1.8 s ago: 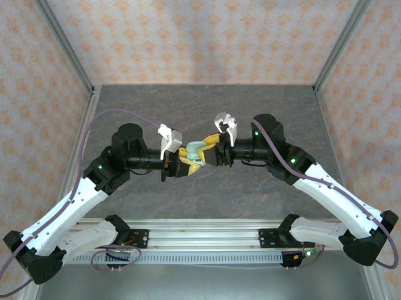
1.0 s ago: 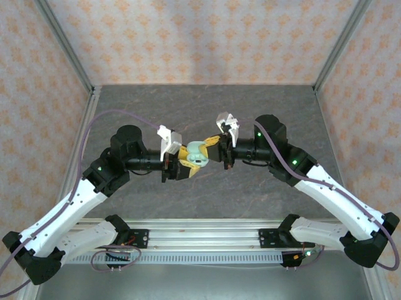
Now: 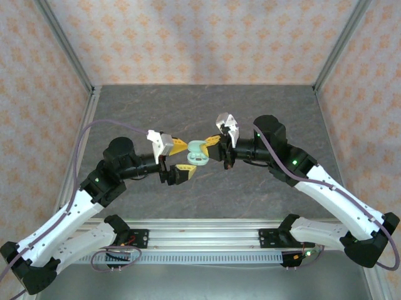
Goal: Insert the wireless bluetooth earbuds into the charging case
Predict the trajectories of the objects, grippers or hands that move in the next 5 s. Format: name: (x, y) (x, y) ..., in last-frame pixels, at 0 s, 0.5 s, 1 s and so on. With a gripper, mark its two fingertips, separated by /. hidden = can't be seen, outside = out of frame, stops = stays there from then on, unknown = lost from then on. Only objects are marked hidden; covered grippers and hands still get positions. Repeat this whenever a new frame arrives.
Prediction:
mint green charging case: (198, 153) (199, 153) (199, 154) (199, 154) (198, 153) (195, 154) (188, 156) (181, 162) (178, 165) (176, 165) (174, 166)
robot's left gripper: (188, 146)/(196, 166) (193, 144)/(200, 164) (197, 148)/(202, 166) (200, 155)/(202, 163) (200, 156)/(201, 163) (196, 157)/(198, 163) (187, 159)/(191, 166) (180, 166)/(183, 172) (176, 167)/(180, 174) (174, 168)/(178, 175) (173, 168)/(177, 175)
robot's right gripper: (202, 146)/(202, 146) (203, 146)/(203, 145) (203, 146)/(204, 145) (204, 146)/(204, 145) (201, 151)/(205, 143) (203, 146)/(209, 135) (222, 115)/(234, 116) (214, 144)/(221, 147) (202, 149)/(208, 152) (199, 147)/(205, 150) (200, 148)/(201, 148)

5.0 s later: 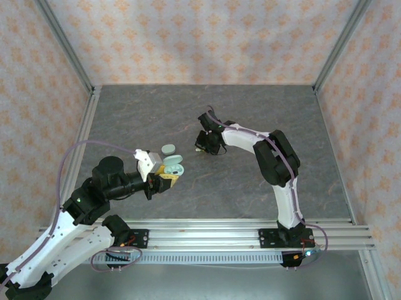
mint green charging case: (174, 166) (176, 164) (189, 157) (196, 151) stops
mint green earbud: (199, 149) (207, 148) (222, 148) (220, 152) (208, 153) (202, 153) (196, 152) stops
robot's left gripper: (173, 168)/(177, 175) (174, 168)/(178, 174) (188, 160)/(192, 166) (196, 153)/(200, 159) stops
robot's right gripper: (200, 148)/(201, 148) (209, 144)/(209, 144) (230, 144)/(230, 144) (225, 147)/(225, 147) (213, 150)/(213, 150) (205, 149)/(206, 149) (200, 148)/(200, 148) (197, 150)/(201, 149) (194, 150)/(202, 149) (222, 131)/(231, 131) (253, 151)/(260, 156)

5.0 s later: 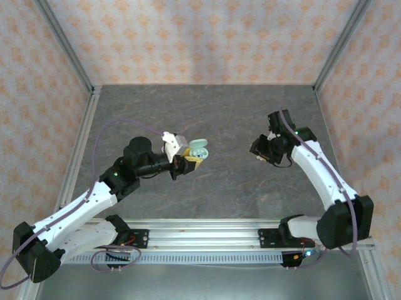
mint green charging case: (198, 149) (197, 152) (196, 154) (195, 155) (194, 156) (195, 156) (195, 157) (195, 157) (196, 158) (195, 155) (195, 152)
mint green earbud: (194, 152) (193, 155) (192, 157) (191, 158) (190, 159) (191, 159) (191, 160) (192, 161) (192, 161) (192, 158) (191, 155)
mint green earbud: (259, 157) (259, 157) (259, 157) (258, 160) (256, 165) (256, 165) (256, 165) (256, 165) (257, 164) hidden hidden
robot's left gripper: (197, 152)/(201, 158) (196, 155)/(199, 161) (195, 157)/(198, 163) (194, 157)/(198, 164) (193, 157)/(197, 164) (194, 158)/(197, 165) (194, 159)/(197, 165) (194, 159)/(198, 166) (195, 160)/(198, 167) (193, 160)/(197, 166) (195, 154)/(198, 161)
robot's right gripper: (253, 152)/(261, 156) (257, 152)/(263, 156) (260, 151)/(262, 152) (261, 159)/(262, 160) (262, 162)/(264, 163) (260, 158)/(267, 162) (257, 162)/(263, 165) (255, 161)/(261, 164) (255, 163)/(258, 165) (253, 148)/(255, 149) (226, 144)/(227, 144)

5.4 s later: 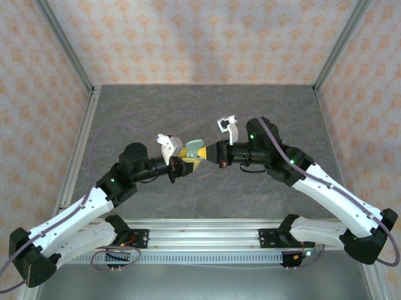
robot's right gripper: (202, 151)/(202, 151) (204, 149)/(204, 149) (201, 149)/(202, 149) (202, 152)/(205, 150) (202, 149)/(209, 146) (206, 145)/(210, 144) (207, 147)/(209, 147) (205, 148)/(208, 147) (204, 147)/(206, 146) (201, 147)/(205, 146) (208, 140)/(214, 139)

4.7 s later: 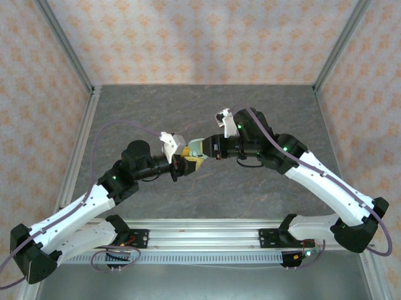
mint green charging case: (198, 149) (199, 149) (200, 148) (202, 149) (202, 148) (202, 147) (201, 147) (199, 151) (192, 162) (174, 174) (174, 177)
robot's left gripper: (198, 152)/(201, 159) (198, 152)/(202, 158) (200, 151)/(203, 158) (202, 148)/(206, 154) (202, 147)/(206, 153) (200, 143)/(206, 153) (186, 139)/(200, 160) (156, 153)/(178, 165) (134, 165)/(158, 169) (127, 167)/(152, 169) (124, 166)/(149, 167)
robot's right gripper: (201, 146)/(205, 146) (215, 131)/(223, 131) (204, 128)/(211, 133) (201, 141)/(208, 146) (203, 142)/(207, 147) (203, 140)/(205, 144) (207, 136)/(208, 139) (200, 147)/(203, 150) (196, 160)/(200, 162) (175, 171)/(178, 172) (176, 165)/(186, 168)

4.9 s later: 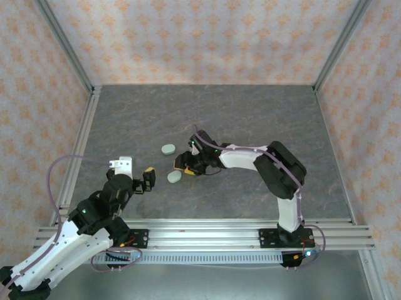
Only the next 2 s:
robot's left gripper: (125, 167)/(150, 168) (120, 151)/(146, 153) (124, 141)/(147, 142) (118, 143)/(141, 141) (125, 141)/(147, 141)
robot's right gripper: (176, 167)/(185, 171) (203, 133)/(219, 135) (259, 138)/(281, 142) (273, 134)/(295, 140) (277, 138)/(298, 145)

